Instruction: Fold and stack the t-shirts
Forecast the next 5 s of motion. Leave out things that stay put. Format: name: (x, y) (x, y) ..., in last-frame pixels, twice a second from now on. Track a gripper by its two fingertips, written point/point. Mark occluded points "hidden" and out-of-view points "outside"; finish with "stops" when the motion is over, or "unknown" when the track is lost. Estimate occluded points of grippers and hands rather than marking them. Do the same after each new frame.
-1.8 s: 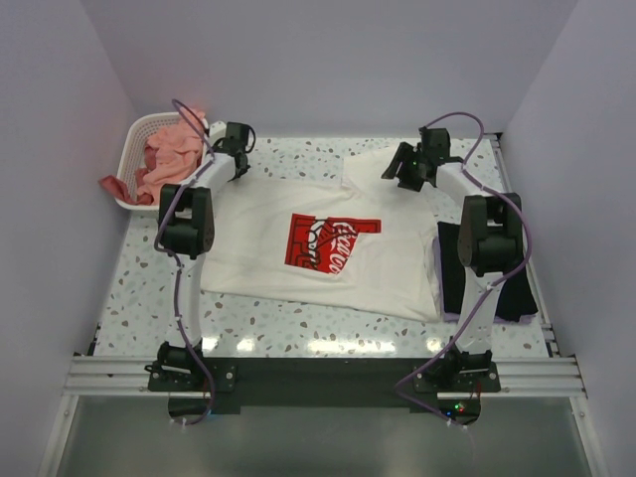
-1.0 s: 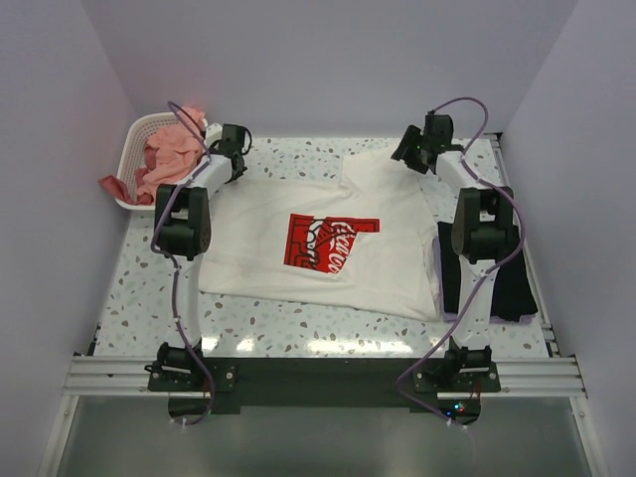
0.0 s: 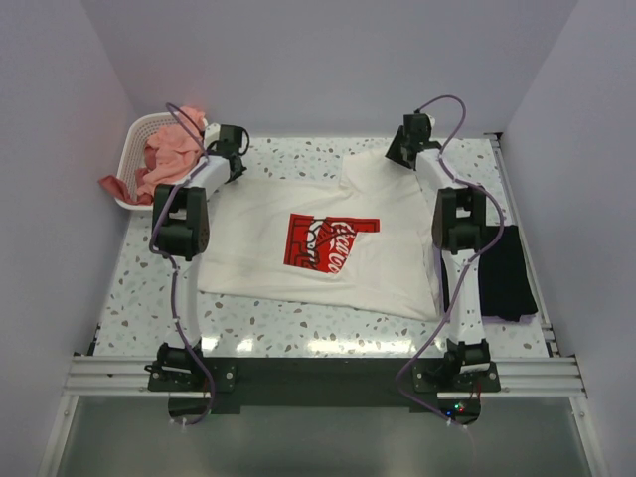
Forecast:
white t-shirt with red logo: (326, 240) (325, 239) (325, 238) (324, 238) (323, 236) (322, 235) (321, 234) (319, 232) (317, 235) (315, 244) (315, 250)
robot's left gripper: (231, 176)/(231, 176) (231, 174)/(231, 174) (231, 173)/(231, 173) (230, 173)/(230, 173) (229, 173)/(229, 173) (224, 172)/(224, 172) (218, 166)/(218, 166) (217, 164)/(217, 164) (211, 168)/(211, 168) (209, 181)/(209, 181) (206, 196)/(206, 196)
robot's right gripper: (390, 156)/(400, 160) (390, 158)/(401, 160) (392, 156)/(405, 157) (394, 156)/(398, 157) (398, 151)/(398, 151) (403, 135)/(403, 135) (409, 139)/(409, 139) (410, 136)/(410, 136) (414, 166)/(414, 166) (418, 198)/(418, 198) (422, 211)/(422, 211)

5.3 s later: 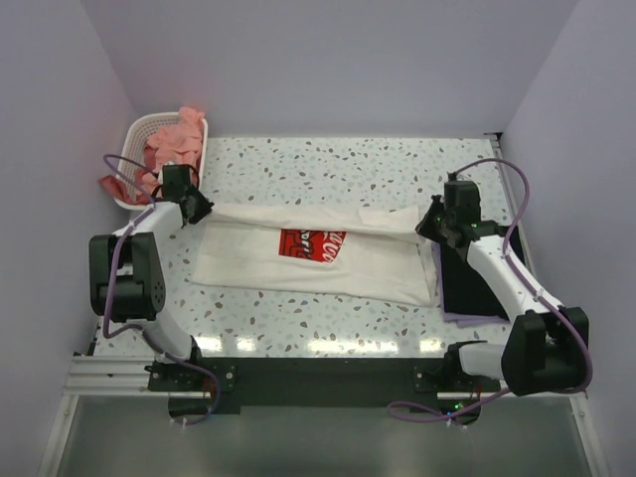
robot's left gripper: (208, 210)/(208, 210) (208, 213)/(208, 213) (206, 213)/(206, 213) (206, 219)/(206, 219) (205, 225)/(205, 225) (202, 239)/(208, 233) (211, 225)/(218, 218) (214, 221)/(221, 215) (217, 216)/(218, 214) stops
robot's right gripper: (418, 228)/(418, 228) (416, 239)/(416, 239) (417, 243)/(417, 243) (418, 247)/(418, 247) (417, 255)/(417, 255) (409, 266)/(418, 270) (374, 248)/(388, 251) (341, 237)/(354, 237) (327, 239)/(341, 237) (335, 245)/(336, 245) (337, 252)/(337, 252)

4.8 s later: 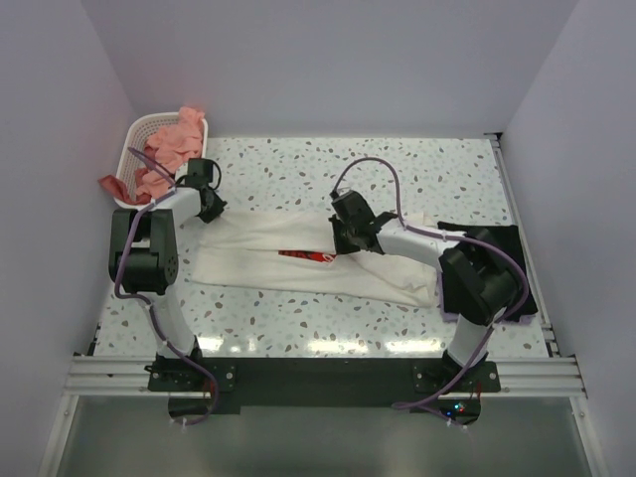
robot's left gripper: (217, 214)/(217, 214) (213, 210)/(218, 206) (209, 210)/(215, 206) (206, 210)/(218, 201) (191, 245)/(203, 233) (206, 245)/(212, 239) (208, 221)/(208, 221) (202, 223)/(202, 223) (197, 246)/(205, 236) (211, 217)/(216, 213) (229, 238)/(230, 237)
robot's right gripper: (338, 248)/(338, 248) (336, 252)/(336, 252) (335, 252)/(336, 252) (335, 251)/(336, 251) (335, 252)/(335, 251) (335, 252)/(335, 252) (334, 252)/(335, 252) (333, 252)/(334, 252) (330, 251)/(337, 250) (336, 243)/(348, 241) (351, 260)/(363, 259)

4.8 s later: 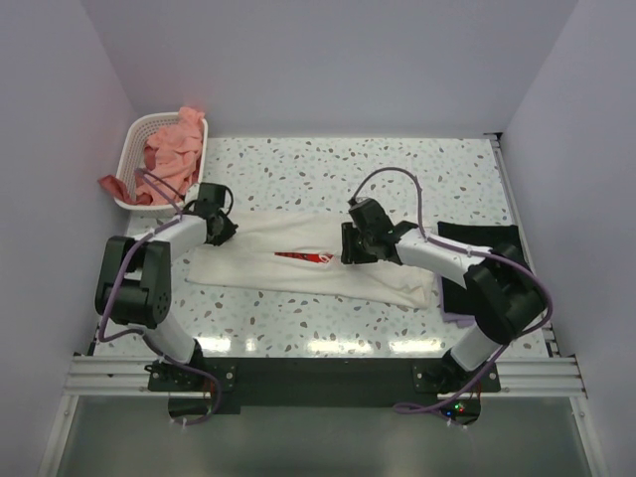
white t-shirt with red logo: (313, 254) (313, 254) (313, 254) (313, 254) (313, 254) (314, 251) (318, 257) (329, 255) (331, 254) (332, 240) (332, 233)
robot's left gripper: (228, 235)/(230, 234) (230, 237)/(232, 236) (233, 228)/(235, 226) (235, 229)/(241, 225) (280, 243)/(285, 242) (288, 258)/(290, 258) (315, 277)/(318, 277) (342, 256)/(349, 255) (295, 276)/(301, 275) (277, 290)/(284, 289) (278, 291)/(288, 291)
robot's right gripper: (342, 259)/(354, 258) (381, 238)/(393, 240) (376, 239)/(385, 241) (374, 243)/(385, 245) (375, 256)/(387, 259) (369, 247)/(380, 251) (354, 203)/(365, 204) (339, 182)/(356, 182) (350, 193)/(362, 194) (342, 183)/(352, 183) (336, 168)/(351, 169)

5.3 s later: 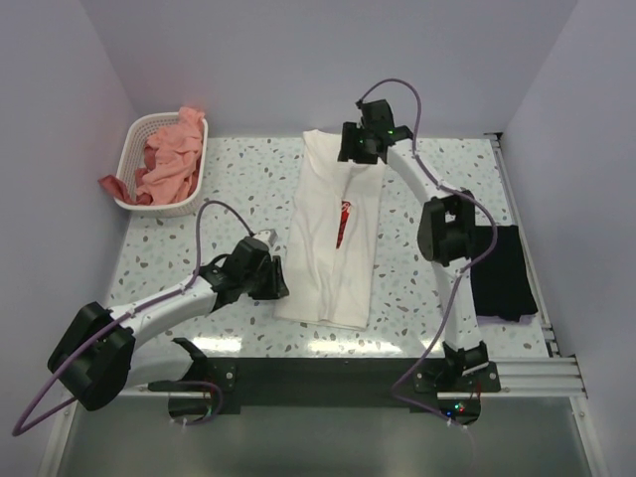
robot's left gripper: (278, 292)/(287, 292) (276, 297)/(284, 297) (276, 302)/(283, 304) (277, 305)/(284, 307) (278, 309)/(278, 309) (278, 308)/(278, 308) (269, 316)/(269, 316) (266, 316)/(266, 316) (262, 313)/(272, 312) (264, 315)/(274, 315) (274, 314)/(278, 314)
robot's right gripper: (340, 159)/(356, 160) (337, 251)/(352, 248) (345, 301)/(359, 297) (347, 316)/(360, 311) (351, 323)/(363, 319) (361, 327)/(364, 326) (365, 329)/(366, 329) (363, 329)/(370, 327) (359, 329)/(374, 327) (366, 324)/(379, 328) (357, 328)/(366, 332)

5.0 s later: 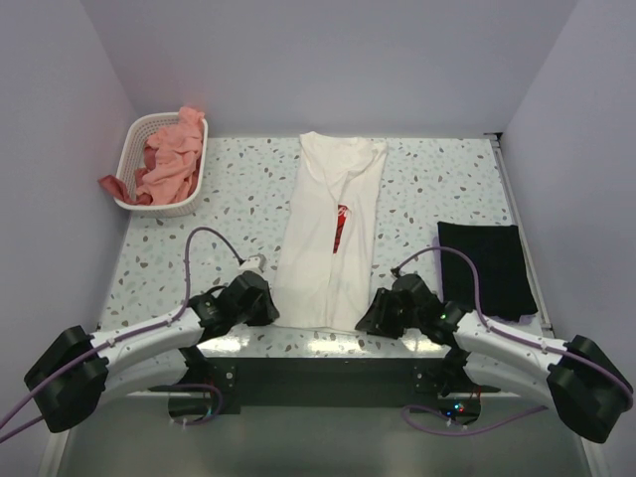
white t-shirt with red logo: (329, 235) (333, 238) (337, 247) (337, 247) (336, 236) (337, 217) (337, 207) (337, 203) stops
robot's left gripper: (276, 314)/(278, 314) (283, 320)/(283, 320) (289, 333)/(289, 333) (291, 333)/(292, 333) (297, 302)/(297, 302) (311, 236)/(312, 236) (302, 216)/(302, 216) (301, 200)/(302, 200) (283, 191)/(295, 185) (311, 198)/(311, 198) (299, 197)/(299, 197)
robot's right gripper: (356, 328)/(366, 332) (365, 335)/(366, 336) (381, 345)/(381, 345) (378, 346)/(379, 347) (367, 309)/(368, 309) (364, 239)/(365, 239) (370, 215)/(371, 215) (371, 203)/(371, 203) (374, 193)/(384, 199) (351, 198)/(360, 202) (369, 192)/(376, 196)

